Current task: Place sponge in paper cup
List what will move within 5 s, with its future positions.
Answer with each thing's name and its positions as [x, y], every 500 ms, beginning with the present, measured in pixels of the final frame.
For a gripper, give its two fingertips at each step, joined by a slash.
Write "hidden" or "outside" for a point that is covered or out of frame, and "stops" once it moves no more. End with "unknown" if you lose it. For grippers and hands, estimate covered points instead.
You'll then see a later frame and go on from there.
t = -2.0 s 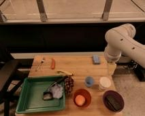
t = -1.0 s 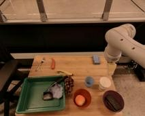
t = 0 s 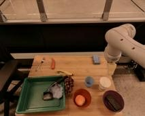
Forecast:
robot's right gripper: [109, 75]/[103, 59] [107, 70]/[102, 55] [101, 66]/[98, 52] [99, 65]/[97, 52] [99, 66]/[97, 53] [97, 68]/[96, 55] [94, 69]/[94, 57] [96, 67]/[95, 56] [99, 66]/[98, 57] [97, 63]/[96, 62] [99, 62]/[99, 61]

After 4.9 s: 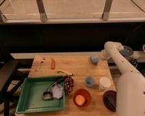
blue sponge: [94, 60] [99, 56] [108, 58] [112, 66] [112, 69] [110, 73] [108, 79] [107, 85] [107, 84] [107, 84] [106, 84]
robot's right gripper: [98, 62]/[98, 62] [103, 59]/[103, 58] [113, 60]/[112, 59] [118, 69]/[117, 68] [118, 73]/[118, 72] [116, 73]/[116, 72] [114, 81]/[114, 80] [114, 87]/[113, 86] [115, 86]/[115, 85] [114, 88]/[112, 83] [114, 94]/[108, 81]

